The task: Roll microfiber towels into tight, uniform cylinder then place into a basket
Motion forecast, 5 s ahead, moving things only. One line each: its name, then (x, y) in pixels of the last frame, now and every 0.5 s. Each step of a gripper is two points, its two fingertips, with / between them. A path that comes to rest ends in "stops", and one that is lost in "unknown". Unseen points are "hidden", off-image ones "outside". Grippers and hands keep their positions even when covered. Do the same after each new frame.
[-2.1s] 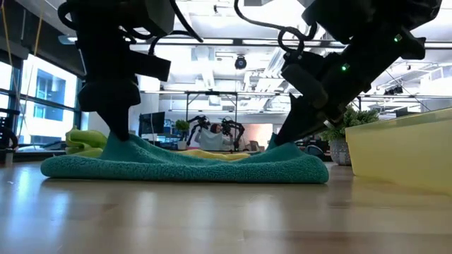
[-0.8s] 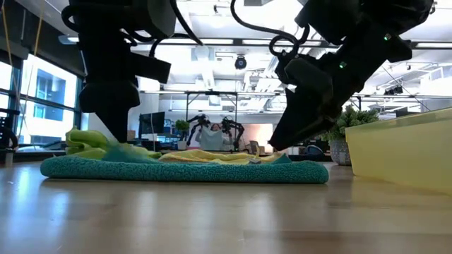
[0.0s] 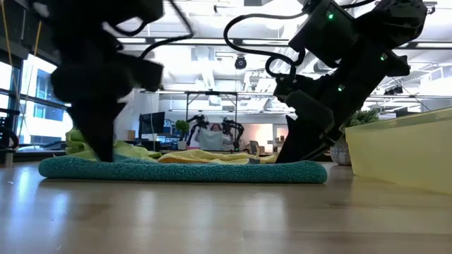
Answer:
teal microfiber towel: (183, 169) (165, 171) (199, 171) (199, 172) (199, 173) (163, 178) (102, 186) (102, 186) (106, 186) (112, 184) (119, 183)
robot's left gripper: (103, 153)/(104, 154) (83, 156)/(79, 160) (129, 144)/(126, 148) (172, 101)/(176, 98) (210, 149)/(216, 148) (130, 174)/(122, 174) (87, 100)/(74, 93) (83, 132)/(79, 130) (76, 168)/(72, 170) (87, 165)/(82, 168) (127, 156)/(122, 160)
robot's right gripper: (275, 172)/(280, 173) (274, 169)/(280, 173) (272, 145)/(274, 152) (260, 128)/(255, 126) (272, 150)/(262, 145) (265, 143)/(257, 140) (233, 109)/(227, 109) (177, 127)/(179, 126) (155, 147)/(159, 143) (178, 177)/(181, 173) (225, 158)/(226, 154)

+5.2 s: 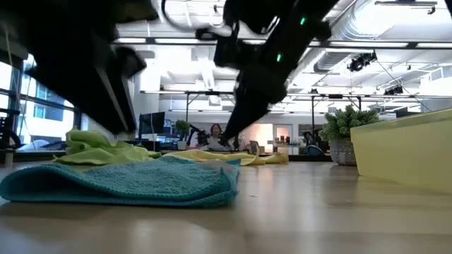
teal microfiber towel: (121, 183) (121, 183) (121, 183) (121, 183) (121, 183) (122, 183) (124, 183) (124, 183) (121, 183) (114, 181) (100, 174)
robot's left gripper: (134, 110)/(125, 109) (35, 63)/(12, 57) (66, 22)/(53, 15) (77, 45)/(61, 35) (46, 105)/(4, 102) (75, 135)/(23, 155) (80, 160)/(28, 185) (77, 165)/(23, 187) (57, 165)/(16, 182) (14, 173)/(11, 174) outside
robot's right gripper: (223, 135)/(224, 133) (277, 94)/(271, 97) (301, 53)/(297, 60) (241, 76)/(238, 82) (230, 125)/(223, 120) (247, 151)/(230, 141) (258, 194)/(233, 174) (234, 203)/(215, 181) (231, 200)/(230, 199) (226, 196)/(226, 196) (195, 174)/(195, 174)

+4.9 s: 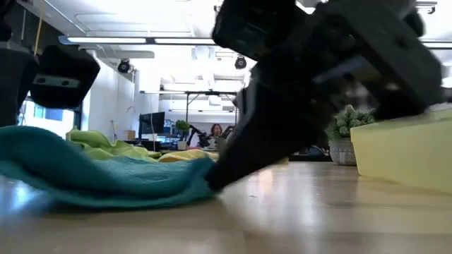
teal microfiber towel: (101, 175) (98, 168) (96, 164) (94, 171) (93, 172) (93, 172) (93, 173) (91, 172) (90, 171) (93, 176) (94, 176)
robot's left gripper: outside outside (7, 138)/(7, 138) (16, 154)/(16, 154) (11, 156)/(11, 156) (13, 156)/(13, 156) (13, 157)/(13, 157) (18, 114)/outside (46, 112)/(19, 101) (24, 164)/outside (35, 108)/outside
robot's right gripper: (204, 181)/(204, 181) (186, 165)/(186, 165) (179, 160)/(179, 160) (193, 177)/(193, 177) (192, 120)/(198, 135) (162, 127)/(169, 134) (164, 183)/(171, 184) (166, 190)/(174, 191) stops

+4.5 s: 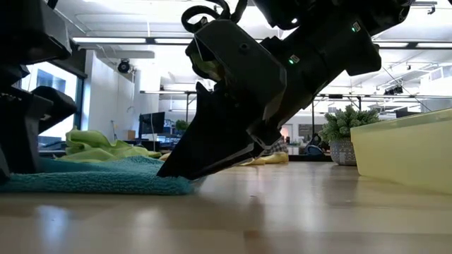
teal microfiber towel: (93, 176) (94, 176) (94, 176) (95, 176) (95, 176) (95, 176) (97, 175) (88, 169) (83, 166) (89, 168) (87, 168)
robot's left gripper: (24, 164)/outside (35, 108)/outside (55, 138)/(4, 144) (34, 176)/outside (38, 176)/outside (39, 176)/outside (37, 176)/(13, 181) (2, 149)/outside outside (32, 160)/(31, 160) (20, 162)/(20, 162)
robot's right gripper: (166, 192)/(174, 193) (166, 192)/(173, 193) (166, 192)/(174, 193) (176, 175)/(182, 176) (163, 133)/(167, 131) (154, 198)/(160, 182) (163, 202)/(166, 199) (147, 184)/(147, 185) (134, 159)/(134, 160) (152, 172)/(153, 173) (154, 100)/(154, 108)

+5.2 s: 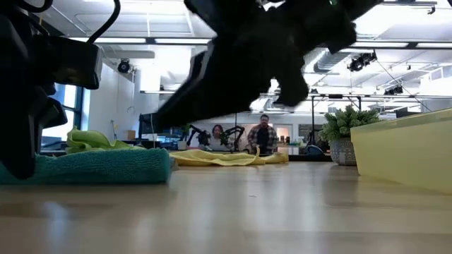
robot's left gripper: (20, 162)/(19, 162) (20, 162)/(20, 162) (21, 162)/(20, 162) outside outside outside outside outside outside outside (4, 156)/(5, 154)
robot's right gripper: (155, 124)/(154, 120) (153, 163)/(152, 151) (149, 181)/(148, 175) (138, 160)/(138, 161) (147, 172)/(148, 173) (168, 155)/(174, 169) (144, 92)/(145, 97) (131, 160)/(135, 157) (133, 160)/(136, 155) (148, 181)/(150, 176) (186, 174)/(182, 169)

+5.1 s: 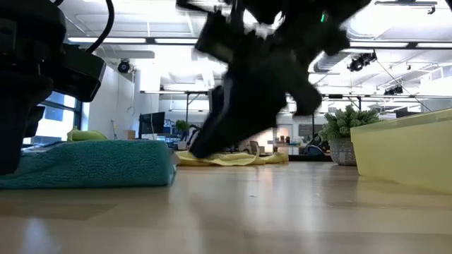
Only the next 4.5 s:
teal microfiber towel: (83, 166) (83, 166) (82, 170) (83, 163) (83, 158) (82, 163) (82, 164) (84, 168) (89, 169) (94, 169)
robot's left gripper: (3, 156)/(4, 154) (6, 156)/(7, 154) (6, 156)/(7, 154) (27, 142)/(26, 140) (17, 118)/(4, 112) (5, 106)/outside (52, 130)/(6, 131) (49, 162)/outside (39, 168)/(34, 170) (20, 176)/(18, 176)
robot's right gripper: (194, 153)/(188, 149) (132, 143)/(135, 138) (140, 186)/(143, 177) (155, 196)/(155, 195) (157, 199)/(157, 199) (159, 203)/(159, 203) (160, 204)/(160, 205) (160, 203)/(160, 204) (156, 199)/(160, 201) (197, 139)/(194, 140)

